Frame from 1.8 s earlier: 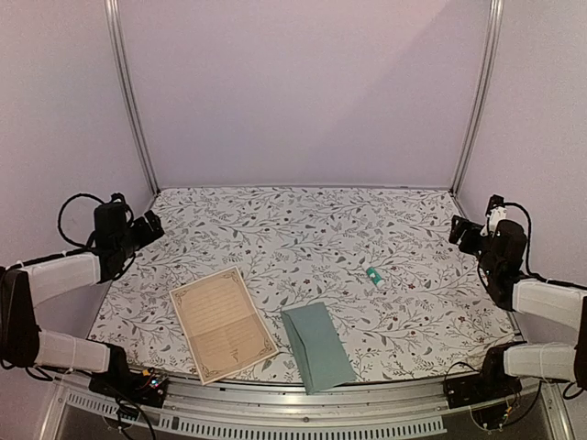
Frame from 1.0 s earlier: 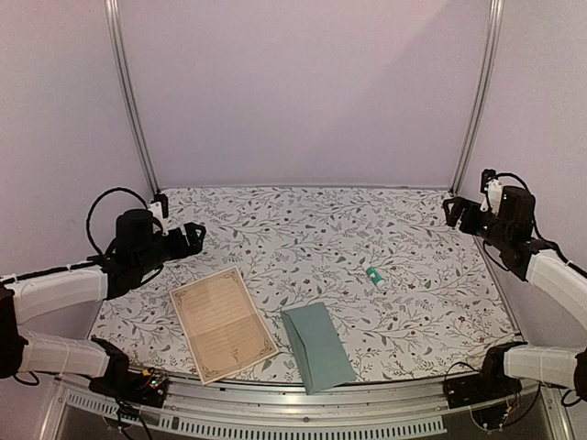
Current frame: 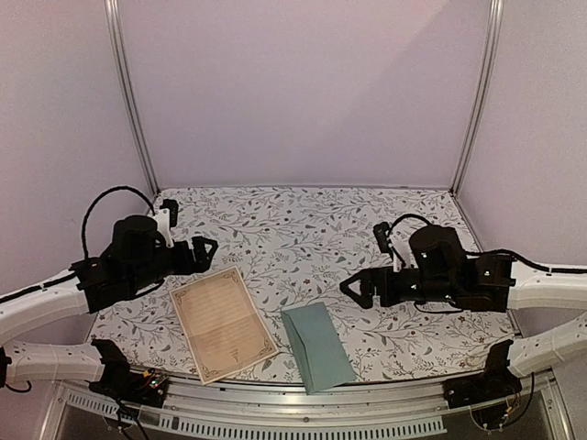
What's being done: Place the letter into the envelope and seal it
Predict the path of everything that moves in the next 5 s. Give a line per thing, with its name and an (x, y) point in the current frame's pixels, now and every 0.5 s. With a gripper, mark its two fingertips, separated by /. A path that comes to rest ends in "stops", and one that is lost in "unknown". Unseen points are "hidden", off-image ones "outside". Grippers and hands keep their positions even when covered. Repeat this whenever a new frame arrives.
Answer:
beige letter sheet: (223, 324) (223, 324) (223, 324) (223, 324) (223, 324) (223, 324) (223, 324) (223, 324) (223, 324) (225, 326) (235, 306)
teal envelope: (317, 346) (317, 346) (317, 345) (323, 319) (325, 272) (323, 264) stops
robot's right gripper: (342, 286)/(371, 281) (274, 343)/(307, 329) (287, 352)/(293, 349) (301, 313)/(303, 313) (302, 251)/(307, 250) (266, 260)/(288, 250) (241, 262)/(253, 248) (240, 280)/(246, 272) (233, 286)/(237, 280) (231, 289)/(231, 289) (246, 282)/(246, 282)

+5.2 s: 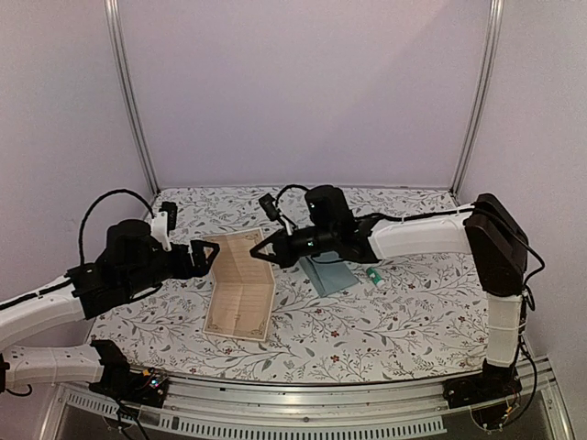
beige letter sheet: (240, 285) (270, 234) (275, 201) (255, 194) (243, 205) (231, 217) (219, 230) (235, 230) (240, 239) (236, 254) (235, 265)
robot's left gripper: (188, 249)/(218, 248) (196, 245)/(222, 245) (216, 251)/(232, 251) (215, 250)/(216, 247) (209, 247)/(197, 251) (201, 247)/(200, 248) (202, 245)/(202, 245) (203, 244)/(203, 244) (208, 254)/(208, 254) (211, 258)/(211, 258) (217, 263)/(217, 263)
robot's right gripper: (252, 254)/(252, 254) (276, 210)/(276, 210) (293, 174)/(293, 174) (284, 162)/(284, 162) (276, 174)/(276, 174) (272, 193)/(272, 193) (253, 255)/(257, 238) (307, 242)/(311, 212) (313, 195)/(329, 175) (284, 246)/(289, 220) (269, 267)/(269, 239)

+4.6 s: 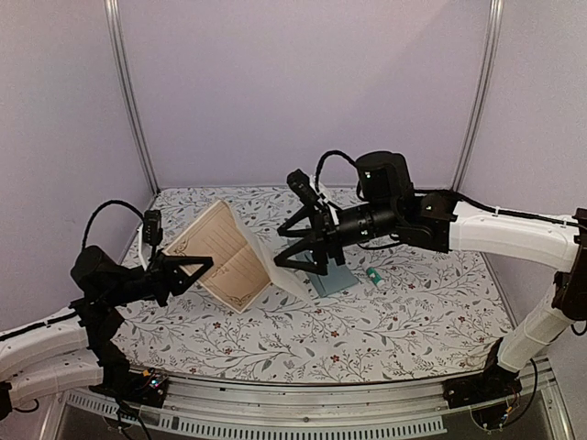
beige letter sheet: (235, 258) (235, 267) (235, 272) (232, 266) (231, 265) (239, 274) (250, 285) (262, 297) (274, 312) (285, 318) (293, 310)
robot's left gripper: (212, 260)/(212, 260) (218, 265)/(218, 265) (219, 265)/(219, 265) (215, 261)/(215, 261) (210, 254)/(210, 259) (201, 249)/(198, 263) (201, 252)/(198, 261) (228, 258)/(224, 267) (259, 281)/(242, 314) (272, 281)/(265, 312) (278, 284)/(273, 315)
robot's right gripper: (277, 261)/(279, 233) (265, 274)/(264, 247) (257, 273)/(256, 257) (251, 271)/(251, 265) (251, 271)/(251, 271) (257, 276)/(257, 276) (274, 288)/(274, 288) (283, 289)/(283, 288) (290, 289)/(290, 289) (290, 289)/(290, 288) (278, 279)/(278, 277)

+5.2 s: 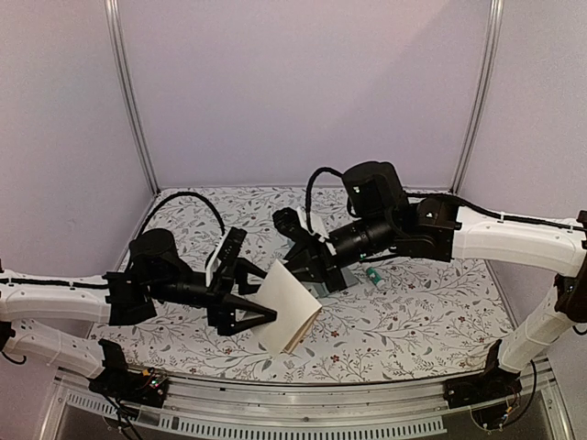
beige letter sheet: (283, 308) (283, 293) (280, 291) (277, 282) (275, 283) (270, 288) (271, 295) (273, 299) (259, 284) (249, 274) (246, 272)
robot's left gripper: (280, 285)/(276, 316) (280, 289)/(280, 297) (278, 287)/(278, 290) (274, 280)/(274, 283) (272, 283)/(273, 287) (270, 290)/(270, 295) (270, 278)/(268, 305) (270, 292)/(270, 293) (253, 276)/(253, 276) (241, 267)/(241, 267) (238, 265)/(238, 265)
robot's right gripper: (272, 277)/(272, 277) (271, 272)/(271, 272) (276, 273)/(278, 248) (316, 266)/(318, 220) (289, 280)/(295, 237) (285, 280)/(284, 271) (285, 283)/(285, 283) (287, 293)/(287, 293) (289, 303)/(290, 270) (269, 297)/(268, 276) (254, 276)/(254, 269)

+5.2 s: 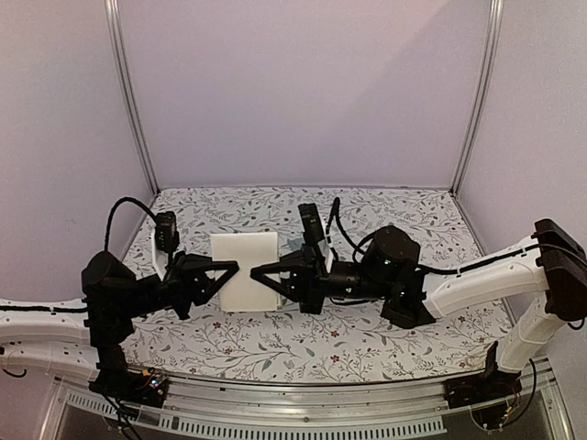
beige letter sheet: (246, 272) (271, 261) (331, 255) (369, 250) (377, 254) (367, 260) (356, 257) (345, 251) (329, 260) (313, 268) (318, 265)
teal envelope: (323, 264) (323, 264) (323, 264) (323, 264) (324, 264) (322, 265) (321, 262) (320, 257) (314, 264) (310, 273) (314, 286)
robot's left gripper: (237, 265)/(237, 265) (242, 251)/(245, 277) (247, 244)/(277, 254) (292, 253)/(325, 254) (297, 279)/(320, 279) (301, 279)/(301, 279) (297, 259)/(297, 259) (283, 257)/(283, 257) (268, 267)/(268, 267) (272, 271)/(272, 271) (277, 284)/(277, 284)
robot's right gripper: (252, 272)/(252, 272) (270, 264)/(270, 264) (335, 253)/(335, 253) (373, 248)/(373, 248) (380, 254)/(380, 254) (371, 260)/(371, 260) (359, 247)/(359, 247) (352, 253)/(352, 253) (335, 263)/(335, 263) (327, 267)/(327, 267) (335, 254)/(335, 254)

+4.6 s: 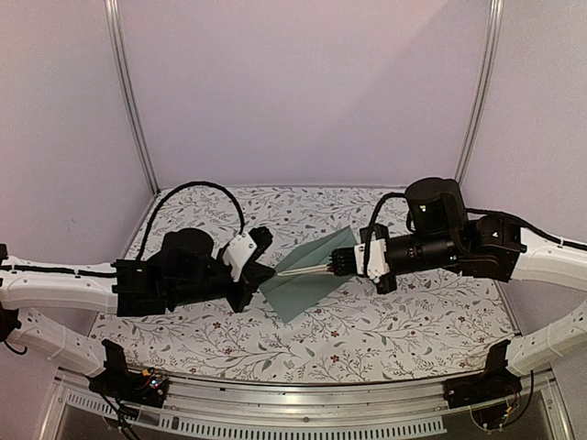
beige letter sheet: (313, 269) (319, 264) (320, 272) (321, 279) (324, 283) (324, 285) (324, 287) (325, 290) (322, 294) (318, 299) (316, 301)
teal envelope: (310, 273) (316, 290) (321, 301) (326, 308) (324, 307) (323, 305) (322, 303) (321, 301) stops
robot's left gripper: (273, 273)/(273, 273) (278, 286)/(278, 286) (285, 294)/(285, 294) (288, 300)/(288, 300) stops
robot's right gripper: (328, 268)/(328, 268) (338, 251)/(338, 251) (331, 270)/(331, 270) (326, 277)/(326, 277) (328, 281)/(328, 281) (328, 283)/(328, 283) (329, 286)/(329, 286) (332, 286)/(332, 286) (333, 288)/(333, 288) (330, 296)/(330, 296) (330, 299)/(330, 299)

